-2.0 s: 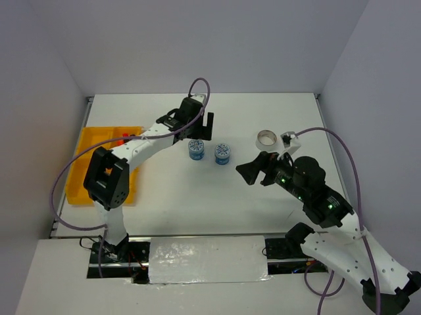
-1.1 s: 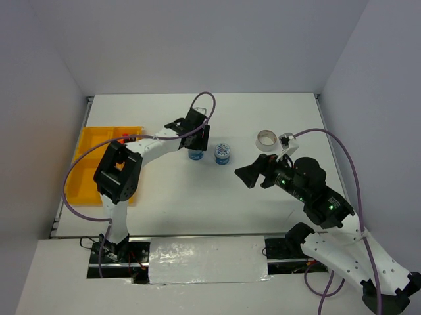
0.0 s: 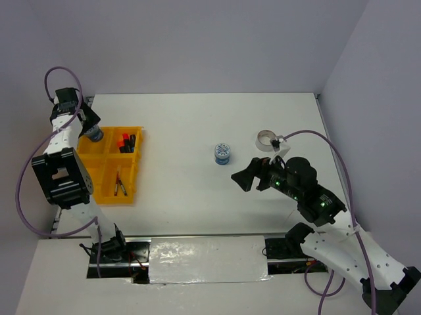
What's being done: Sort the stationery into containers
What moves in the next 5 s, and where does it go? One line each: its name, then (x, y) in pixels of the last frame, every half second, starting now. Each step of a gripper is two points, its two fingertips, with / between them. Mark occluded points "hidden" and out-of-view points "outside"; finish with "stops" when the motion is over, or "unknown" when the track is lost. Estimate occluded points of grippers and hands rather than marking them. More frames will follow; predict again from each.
blue jar with patterned lid: (222, 154) (222, 154) (222, 154) (222, 154) (222, 154) (222, 154) (218, 153) (108, 117) (96, 136) (95, 143) (96, 145)
robot's left gripper: (82, 134)/(95, 122) (85, 139)/(98, 129) (82, 134)/(98, 120) (148, 98)/(170, 92) (220, 136)/(240, 143) (214, 145)/(233, 152) (209, 146)/(225, 152) (90, 113)/(109, 105) (83, 138)/(100, 129) (84, 144)/(100, 135) (84, 147)/(100, 138)
robot's right gripper: (231, 174)/(249, 170) (226, 174)/(243, 170) (223, 175)/(239, 170) (239, 168)/(259, 166) (268, 165)/(292, 167) (264, 170)/(287, 170) (261, 171)/(284, 170) (254, 172)/(276, 170) (248, 176)/(269, 171) (244, 177)/(264, 172) (239, 177)/(259, 172)

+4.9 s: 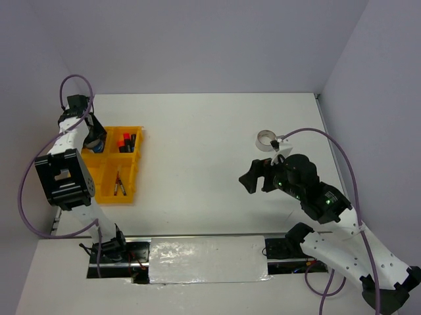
clear tape roll: (266, 140) (266, 140) (266, 140) (266, 139) (244, 139) (205, 151) (197, 154) (197, 155) (201, 159) (199, 160) (192, 161)
robot's left gripper: (85, 147)/(100, 138) (80, 136)/(100, 124) (155, 134)/(178, 132) (141, 155)/(165, 155) (150, 158)/(172, 157) (173, 146)/(192, 142) (180, 146)/(191, 144) (189, 145)/(190, 145) (194, 151)/(194, 151) (191, 156)/(195, 157) (182, 159)/(184, 159)
robot's right gripper: (239, 177)/(259, 172) (240, 175)/(261, 170) (277, 150)/(296, 159) (271, 136)/(281, 142) (261, 145)/(263, 146) (212, 151)/(214, 150) (207, 152)/(209, 152) (208, 153)/(210, 153) (212, 157)/(213, 157) (209, 159)/(210, 159) (196, 154)/(217, 152)

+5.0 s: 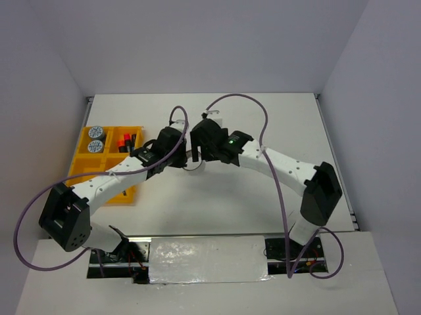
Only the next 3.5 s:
clear tape roll: (193, 161) (145, 153) (121, 163) (97, 172) (89, 175) stops
robot's left gripper: (184, 158)/(186, 159) (100, 155)/(101, 154) (69, 170)/(71, 169) (68, 179)/(79, 163) (92, 157)/(115, 144) (78, 189)/(105, 180) (78, 199)/(106, 190) (78, 199)/(105, 191)
robot's right gripper: (196, 154)/(216, 152) (216, 148)/(237, 147) (219, 161)/(240, 158) (218, 162)/(238, 159) (233, 157)/(257, 154) (313, 167)/(336, 164) (327, 189)/(354, 187) (326, 193)/(353, 192)

